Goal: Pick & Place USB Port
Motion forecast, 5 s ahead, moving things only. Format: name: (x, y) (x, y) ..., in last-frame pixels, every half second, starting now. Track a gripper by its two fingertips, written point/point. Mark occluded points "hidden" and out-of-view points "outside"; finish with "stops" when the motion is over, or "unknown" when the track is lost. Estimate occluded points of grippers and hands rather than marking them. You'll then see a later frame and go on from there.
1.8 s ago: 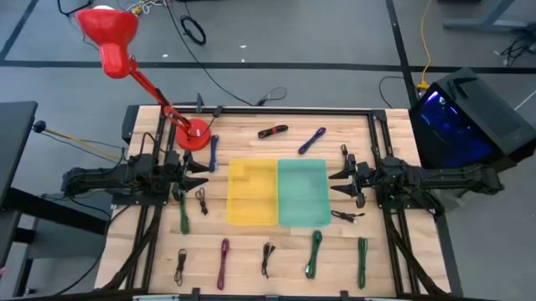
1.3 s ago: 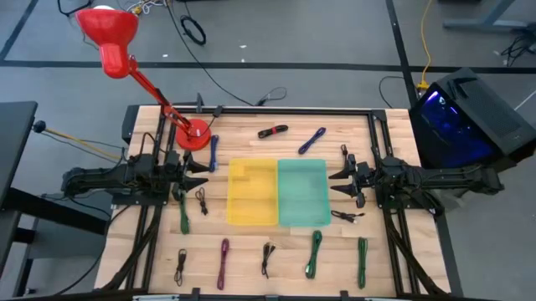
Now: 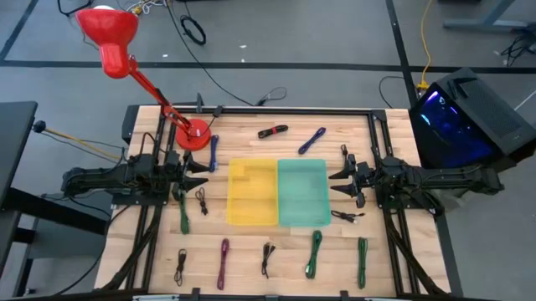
blue coiled cable: (214, 154) (214, 154) (214, 154) (214, 154) (214, 154) (214, 154) (214, 154) (212, 152) (222, 150) (250, 150) (266, 161)
robot's left gripper: (211, 170)/(209, 180) (211, 170)/(209, 180) (209, 161)/(209, 171) (203, 143)/(207, 150) (210, 141)/(219, 146) (211, 147)/(220, 152) (208, 150)/(217, 155) (215, 154)/(217, 154) (219, 140)/(220, 140) (252, 154)/(252, 156) (283, 170)/(283, 172)
robot's right gripper: (330, 187)/(329, 178) (330, 187)/(329, 178) (330, 184)/(329, 175) (338, 170)/(336, 162) (339, 162)/(338, 154) (338, 175)/(335, 167) (338, 178)/(335, 170) (338, 178)/(335, 170) (337, 177)/(334, 169) (341, 169)/(338, 161) (316, 178)/(313, 168)

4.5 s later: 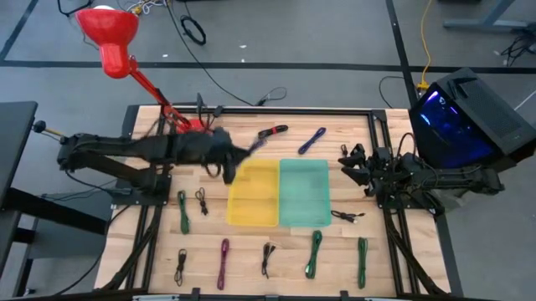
blue coiled cable: (250, 150) (266, 161) (281, 171) (284, 172) (284, 172) (290, 178) (298, 186) (306, 195) (303, 194) (296, 191) (296, 191)
robot's left gripper: (252, 154)/(252, 156) (283, 170)/(283, 172) (284, 173)/(284, 175) (285, 174)/(285, 175) (285, 173)/(285, 176) (278, 166)/(279, 176) (245, 154)/(248, 162) stops
robot's right gripper: (341, 169)/(338, 161) (316, 178)/(313, 168) (295, 179)/(293, 168) (291, 175)/(290, 164) (291, 167)/(291, 167) (300, 168)/(300, 168) (312, 190)/(312, 190) (310, 192)/(310, 192) (311, 190)/(313, 186) (323, 168)/(328, 159) (338, 129)/(344, 121)

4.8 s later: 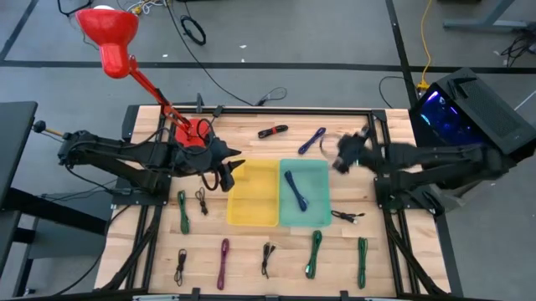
blue coiled cable: (312, 140) (312, 140) (312, 140) (312, 140) (312, 140) (312, 140) (312, 141) (316, 145) (321, 150) (316, 140) (311, 132)
robot's right gripper: (338, 142)/(344, 134) (344, 130)/(346, 121) (323, 150)/(322, 141) (320, 137)/(320, 128) (313, 145)/(314, 136) (306, 151)/(306, 143) (304, 149)/(305, 141) (303, 152)/(304, 146) (308, 150)/(308, 150) (304, 135)/(304, 135) (301, 128)/(301, 128)

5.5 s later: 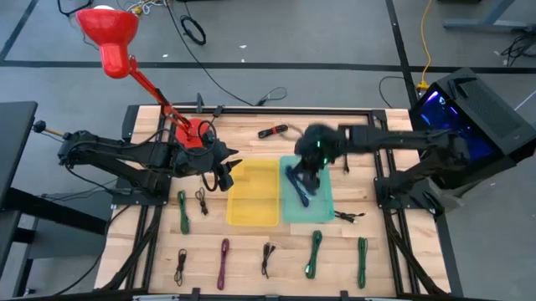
blue coiled cable: (304, 177) (306, 186) (308, 191) stops
small black USB cable: (345, 159) (345, 159) (345, 159) hidden hidden hidden (345, 159) (345, 159) (342, 160) (333, 139) (308, 149)
robot's left gripper: (239, 152)/(242, 160) (238, 153)/(241, 160) (237, 153)/(241, 161) (237, 153)/(241, 160) (237, 152)/(241, 160) (237, 152)/(241, 160) (237, 152)/(241, 160) (237, 152)/(241, 160) (237, 152)/(241, 160) (239, 152)/(242, 159) (264, 154)/(267, 163)
robot's right gripper: (293, 174)/(293, 174) (295, 194)/(295, 194) (308, 182)/(309, 180) (311, 163)/(317, 156) (331, 154)/(338, 148) (345, 163)/(353, 158) (340, 162)/(348, 158) (340, 163)/(348, 160) (343, 164)/(344, 164) (333, 143)/(333, 143) (301, 153)/(301, 152)

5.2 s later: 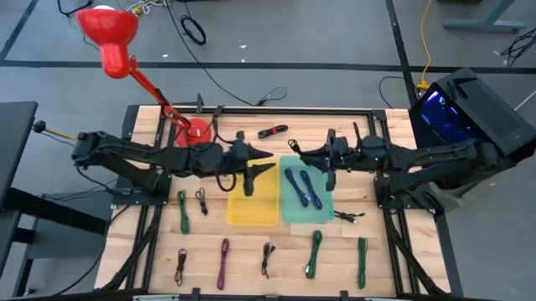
small black USB cable: (299, 152) (293, 164) (292, 167) (291, 167) (275, 175) (253, 187) (250, 185) (253, 181) stops
robot's left gripper: (273, 155)/(275, 164) (287, 161)/(288, 171) (289, 159)/(290, 168) (290, 163)/(291, 164) (279, 165)/(279, 165) (253, 189)/(254, 190) (248, 185)/(250, 188) (254, 159)/(258, 165) (249, 120)/(253, 125) (264, 121)/(268, 126) (268, 128)/(270, 134)
robot's right gripper: (300, 158)/(300, 157) (293, 168)/(293, 167) (289, 170)/(289, 169) (288, 171)/(288, 170) (294, 170)/(296, 161) (299, 164)/(302, 155) (299, 164)/(302, 157) (300, 165)/(302, 158) (299, 169)/(301, 161) (298, 179)/(299, 171) (298, 183)/(299, 175)

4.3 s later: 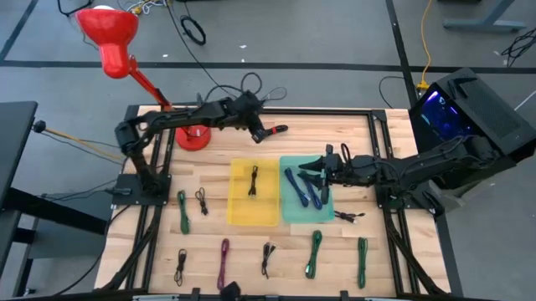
robot's left gripper: (258, 120)/(262, 126) (267, 127)/(270, 133) (268, 128)/(271, 134) (268, 133)/(270, 139) (266, 134)/(268, 138) (271, 132)/(271, 132) (273, 122)/(276, 128) (268, 122)/(272, 130) (268, 126)/(272, 133) stops
robot's right gripper: (297, 175)/(299, 168) (298, 183)/(299, 175) (298, 183)/(299, 175) (298, 183)/(299, 175) (298, 184)/(299, 176) stops

